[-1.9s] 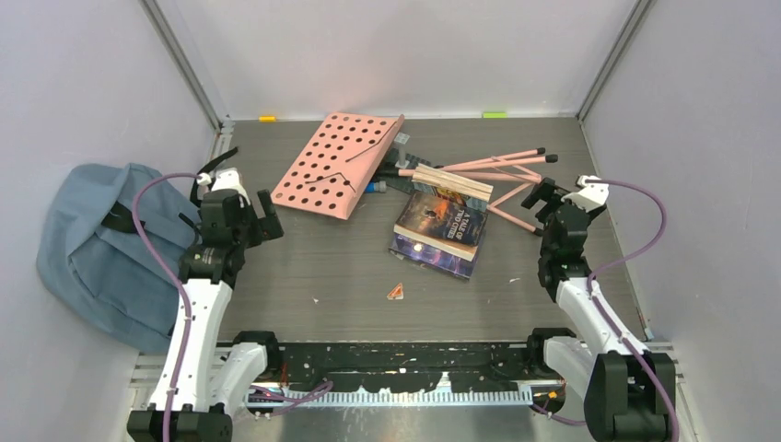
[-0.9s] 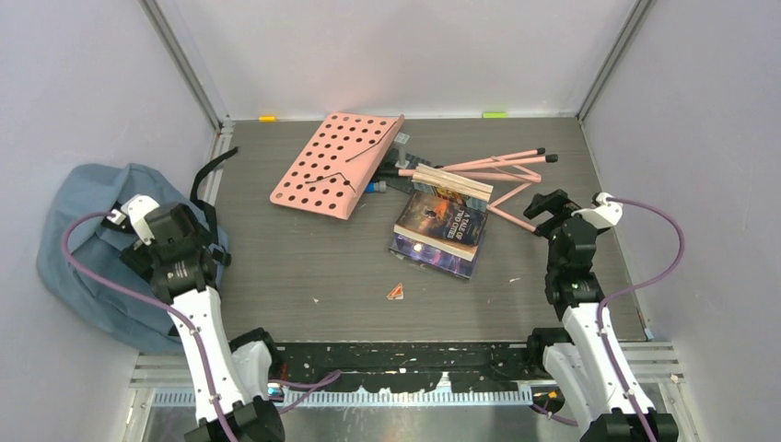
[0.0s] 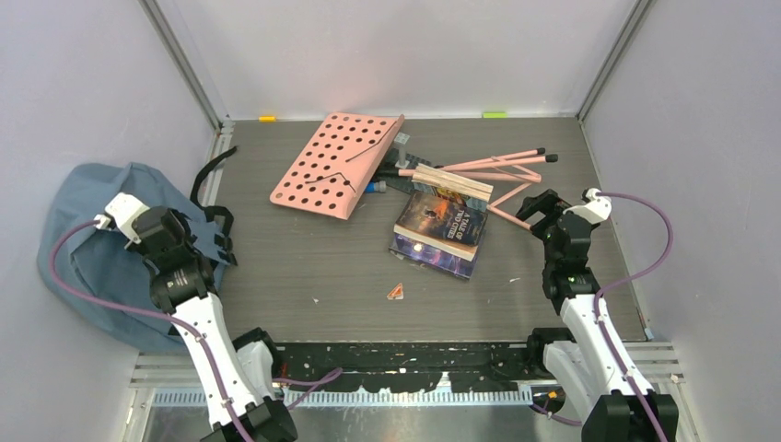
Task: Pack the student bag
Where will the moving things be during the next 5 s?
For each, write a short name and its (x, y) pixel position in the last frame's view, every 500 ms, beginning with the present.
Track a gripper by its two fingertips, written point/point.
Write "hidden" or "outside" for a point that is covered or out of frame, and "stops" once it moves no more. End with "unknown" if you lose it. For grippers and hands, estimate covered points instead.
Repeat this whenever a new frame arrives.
blue fabric backpack: (131, 254) (149, 244) (204, 229) (250, 223) (262, 222) (260, 224) (264, 233) (274, 245) (284, 257) (279, 255) (250, 240)
small blue and grey bottle: (376, 187) (376, 187) (376, 187) (376, 187) (376, 187) (376, 187) (375, 189) (374, 192) (374, 196) (372, 200) (368, 209)
left gripper: (171, 242)/(149, 250) (205, 226)/(197, 230) (273, 231)/(266, 237) (322, 245)/(313, 254) (337, 251)/(325, 262) (351, 257)/(328, 271) (361, 257)/(336, 275) (365, 250)/(348, 272) (369, 243)/(361, 269) (331, 255)/(323, 264) (265, 239)/(258, 245)
right gripper: (519, 216)/(536, 233) (516, 217)/(535, 234) (514, 214)/(535, 233) (498, 215)/(523, 236) (443, 212)/(470, 237) (386, 209)/(414, 231) (373, 211)/(401, 230) (393, 218)/(419, 236) (413, 225)/(438, 241) (436, 226)/(459, 244) (440, 236)/(463, 251)

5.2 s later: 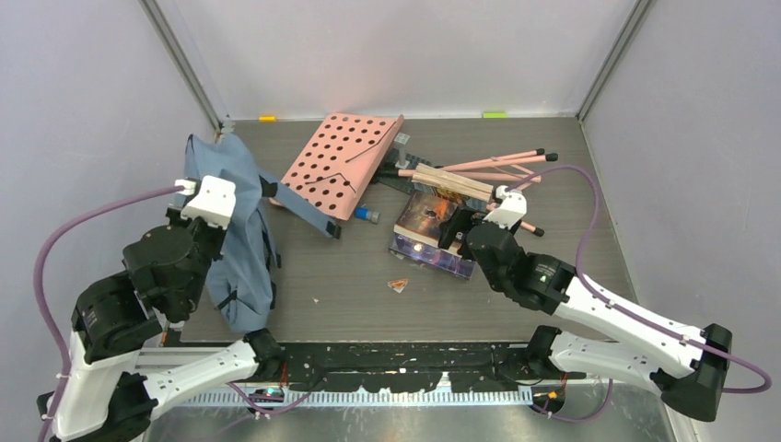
blue fabric backpack: (234, 232) (269, 255) (293, 270) (299, 274) (304, 276) (307, 277) stops
left gripper: (232, 230)/(225, 236) (294, 258)/(284, 268) (346, 276)/(332, 291) (381, 278)/(363, 299) (375, 271)/(352, 286) (319, 254)/(286, 250) (296, 251)/(261, 252) (277, 244)/(246, 249) (277, 243)/(246, 248) (279, 244)/(249, 248) (289, 249)/(261, 255)
right gripper: (442, 242)/(464, 254) (436, 253)/(458, 264) (434, 260)/(457, 270) (438, 260)/(461, 271) (436, 259)/(459, 268) (409, 260)/(432, 268) (331, 293)/(349, 323) (292, 306)/(308, 333) (283, 308)/(297, 329) (284, 315)/(292, 329) (294, 319)/(300, 328)

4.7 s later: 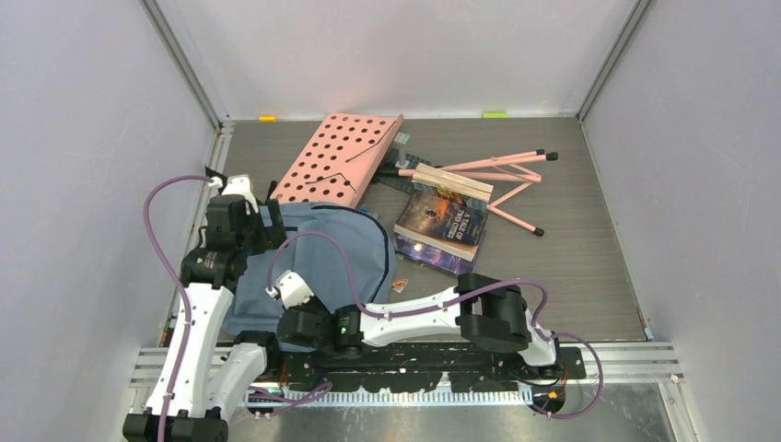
left gripper: (281, 244)/(251, 249) (296, 254)/(271, 261) (303, 262)/(283, 269) (306, 267)/(293, 273) (304, 267)/(297, 272) (302, 267)/(294, 272) (322, 264)/(308, 274) (343, 261)/(323, 275) (365, 275)/(342, 290) (375, 286)/(353, 301) (386, 297)/(364, 311)
right gripper: (284, 319)/(290, 330) (304, 320)/(309, 327) (311, 318)/(316, 324) (325, 316)/(330, 322) (343, 315)/(347, 320) (367, 301)/(372, 306) (378, 287)/(383, 291) (387, 272)/(392, 277) (392, 266)/(397, 271) (394, 264)/(399, 269) (397, 261)/(402, 266)

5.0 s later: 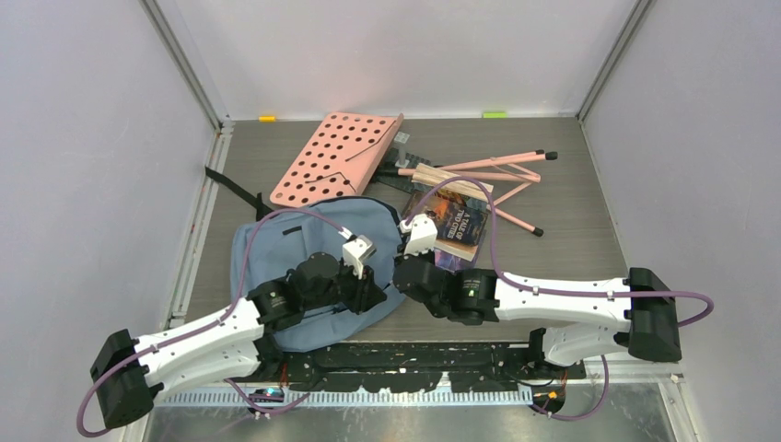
left gripper: (386, 297)/(364, 311) (382, 296)/(362, 311) (380, 297)/(361, 311) (377, 300)/(359, 315) (371, 310)/(352, 322) (387, 282)/(370, 298) (401, 276)/(386, 293) (394, 276)/(383, 293) (387, 284)/(375, 305) (383, 292)/(376, 314) (384, 295)/(378, 317)
right gripper: (397, 261)/(402, 266) (399, 252)/(404, 257) (400, 241)/(405, 246) (400, 225)/(405, 230) (396, 225)/(400, 230) (392, 228)/(397, 233) (395, 232)/(400, 237) (397, 235)/(402, 240) (401, 242)/(406, 247) (391, 225)/(396, 230) (382, 217)/(387, 221)

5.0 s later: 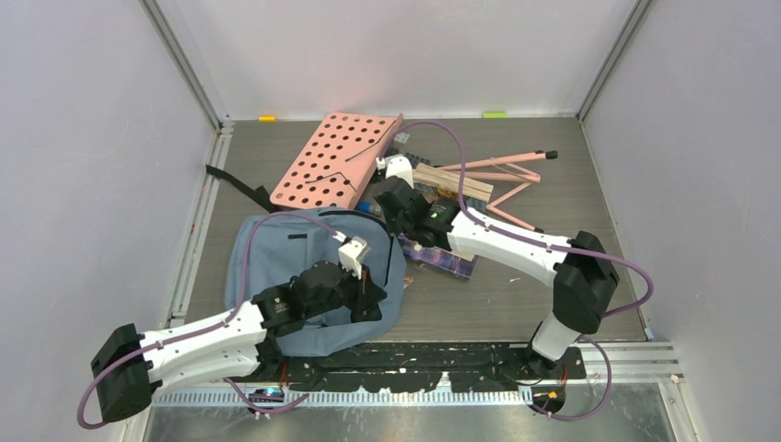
left gripper: (384, 295)/(378, 317) (386, 300)/(379, 319) (387, 304)/(380, 321) (387, 305)/(381, 320) (388, 305)/(381, 317) (387, 302)/(378, 315) (377, 279)/(360, 295) (342, 248)/(321, 248) (338, 211)/(317, 212) (342, 203)/(329, 206) (339, 203)/(332, 206)
right gripper: (381, 216)/(386, 220) (371, 214)/(376, 218) (361, 212)/(366, 215) (351, 212)/(355, 215) (340, 214)/(345, 217) (335, 212)/(342, 216) (336, 203)/(355, 208) (369, 203)/(393, 202) (393, 235)/(415, 235) (390, 258)/(408, 255) (395, 260)/(405, 258)

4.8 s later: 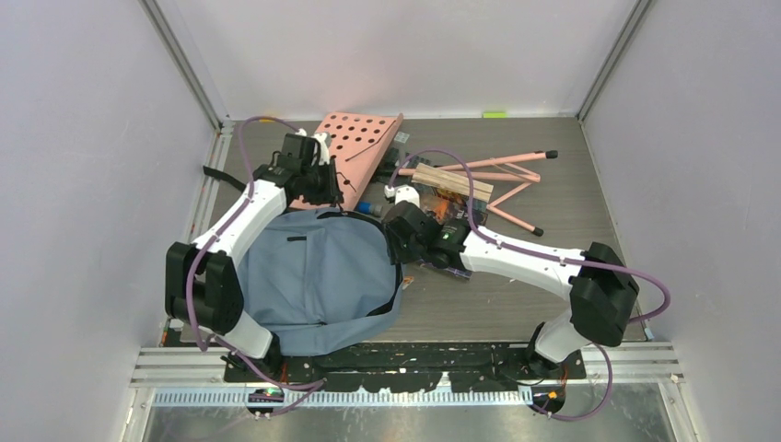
left gripper: (339, 203)/(332, 205) (339, 204)/(333, 206) (339, 204)/(333, 206) (332, 207)/(325, 209) (316, 210)/(310, 213) (303, 214)/(297, 218) (314, 209)/(294, 219) (357, 232)/(341, 245) (383, 239)/(368, 252) (389, 240)/(377, 251) (390, 240)/(381, 249)
right gripper: (394, 260)/(405, 258) (397, 259)/(404, 258) (379, 246)/(386, 245) (370, 234)/(376, 238) (371, 234)/(377, 238) (371, 234)/(377, 238) (379, 241)/(395, 240) (397, 256)/(411, 256) (405, 262)/(413, 264) stops

